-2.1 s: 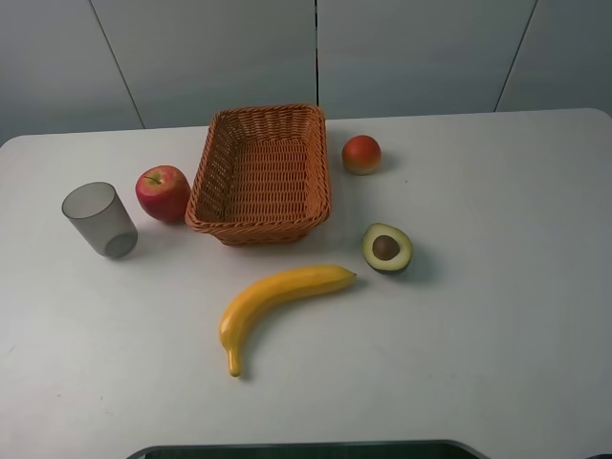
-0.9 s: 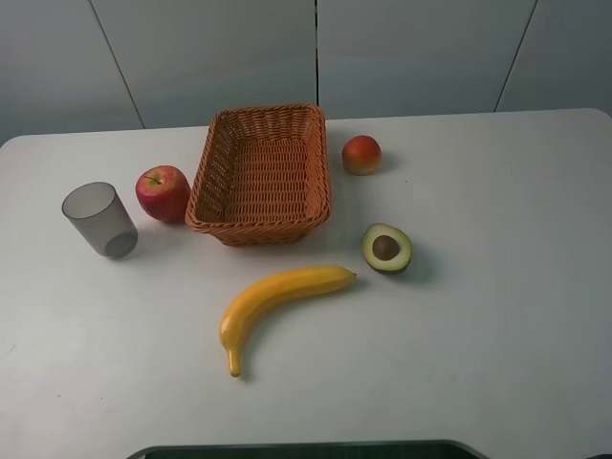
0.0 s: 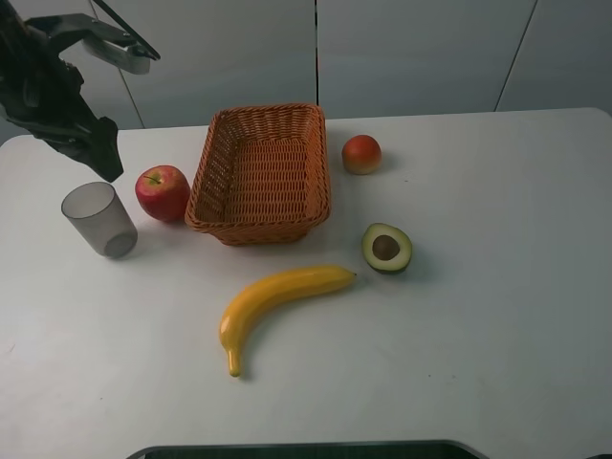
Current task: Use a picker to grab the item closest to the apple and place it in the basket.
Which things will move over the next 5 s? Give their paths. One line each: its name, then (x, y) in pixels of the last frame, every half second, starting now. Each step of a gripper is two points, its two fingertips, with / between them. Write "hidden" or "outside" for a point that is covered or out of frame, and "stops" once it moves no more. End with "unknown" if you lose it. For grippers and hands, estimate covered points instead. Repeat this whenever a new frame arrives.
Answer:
translucent gray cup: (100, 220) (100, 220) (100, 220) (100, 220) (100, 220) (100, 220) (98, 212) (91, 192) (99, 166) (181, 137) (247, 153)
black robot gripper: (113, 181)/(108, 177) (115, 216)/(105, 208) (129, 211)/(97, 198) (135, 232)/(101, 222) (136, 238)/(103, 227) (136, 241)/(106, 227) (133, 233)/(106, 217) (125, 207)/(102, 192) (130, 177)/(109, 163) (209, 152)/(181, 139) (272, 170)/(239, 159)

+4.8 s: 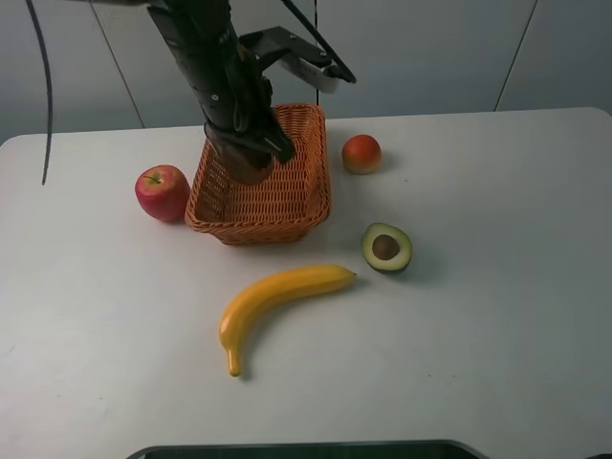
translucent gray cup: (240, 146) (261, 168) (266, 171) stops
black robot gripper: (267, 165)/(234, 153) (283, 180)/(250, 171) (289, 177)/(245, 159) (261, 162)/(215, 136) outside outside outside outside outside outside outside

